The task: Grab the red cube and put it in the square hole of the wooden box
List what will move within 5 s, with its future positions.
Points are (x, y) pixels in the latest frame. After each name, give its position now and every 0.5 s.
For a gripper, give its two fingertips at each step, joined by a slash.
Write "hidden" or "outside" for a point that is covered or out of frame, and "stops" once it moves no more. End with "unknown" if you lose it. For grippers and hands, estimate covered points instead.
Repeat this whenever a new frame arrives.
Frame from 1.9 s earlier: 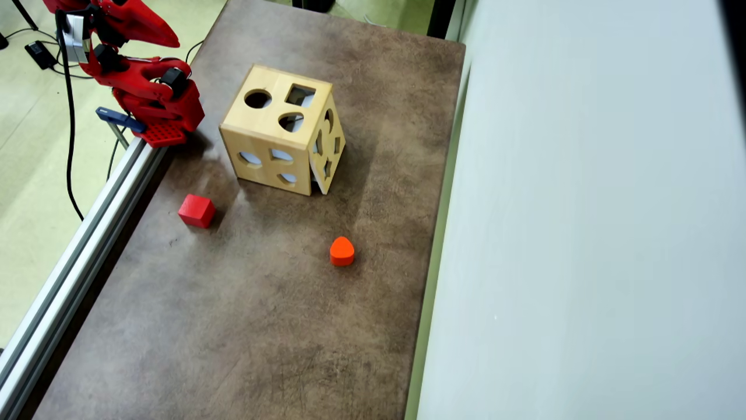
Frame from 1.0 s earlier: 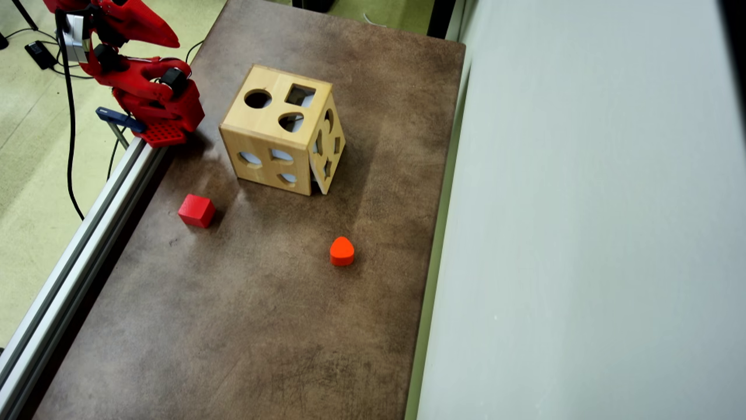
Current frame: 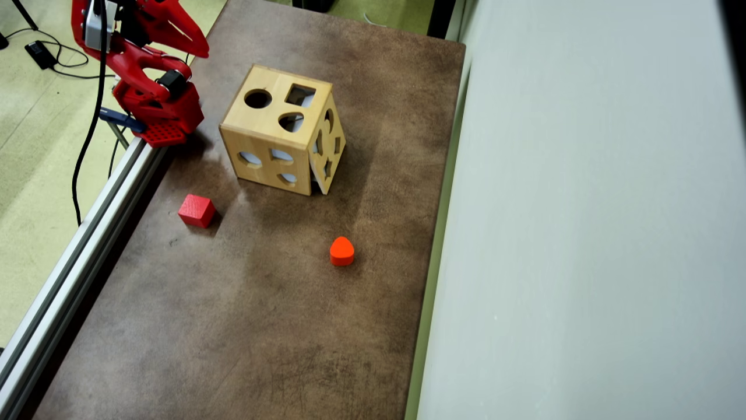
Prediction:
gripper: (214, 62)/(215, 61) (233, 114)/(234, 114) (205, 130)/(206, 130) (168, 155)/(169, 156) (166, 197)/(168, 197) (186, 201)/(191, 202) (187, 196)/(199, 199) (187, 193)/(206, 198) (181, 193)/(201, 199) (182, 192)/(201, 198) (183, 198)/(203, 204)

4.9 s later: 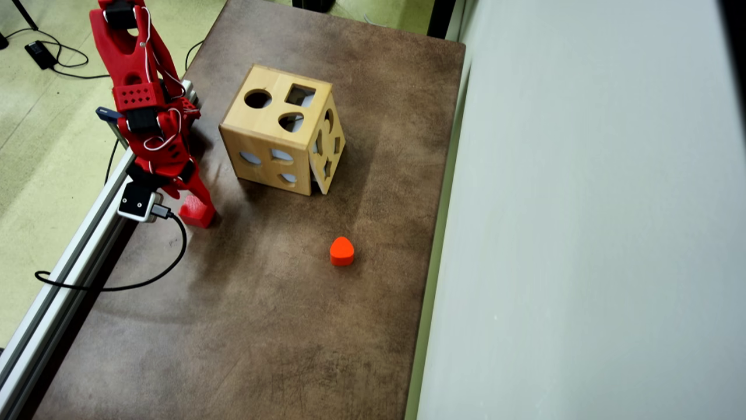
red cube: (197, 211) (197, 211) (197, 211) (197, 211) (197, 211) (196, 213) (195, 215) (195, 215) (195, 216) (185, 200) (194, 172)
gripper: (183, 196)/(202, 202) (185, 200)/(204, 206) (188, 204)/(207, 210) (188, 204)/(207, 211) (187, 204)/(206, 211) (185, 205)/(203, 212) (185, 211)/(200, 216) (185, 211)/(200, 216) (185, 211)/(200, 217) (177, 190)/(192, 197) (170, 175)/(185, 181)

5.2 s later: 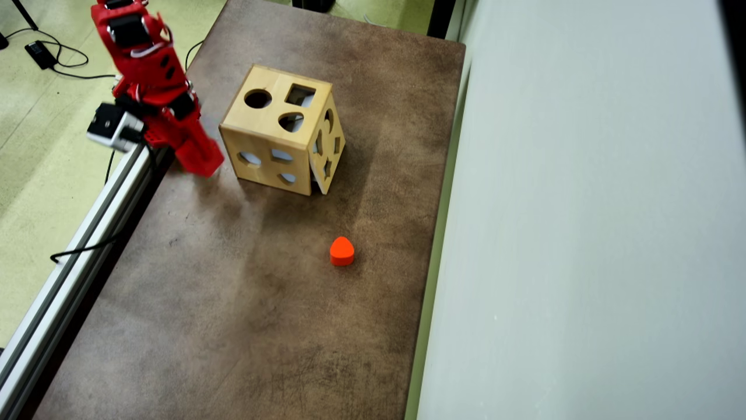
red cube: (203, 159) (251, 102) (277, 85) (292, 80) (298, 77) (295, 82) (292, 87) (292, 89) (293, 87) (296, 82) (296, 88)
gripper: (186, 157)/(201, 162) (236, 106)/(251, 106) (265, 84)/(281, 85) (282, 76)/(298, 77) (286, 76)/(302, 77) (280, 85)/(297, 88) (278, 86)/(295, 89) (279, 89)/(296, 92) (282, 86)/(299, 89) stops

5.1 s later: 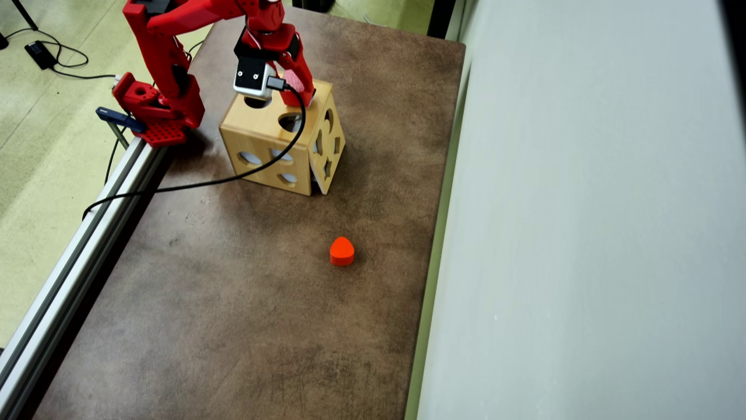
gripper: (283, 87)/(299, 90) (279, 89)/(295, 93) (284, 85)/(301, 87) (283, 91)/(300, 94) (283, 92)/(300, 95) (284, 94)/(300, 98) (277, 73)/(306, 74) (207, 36)/(208, 35) (188, 39)/(188, 37) (185, 43)/(185, 42) (185, 44)/(185, 42)

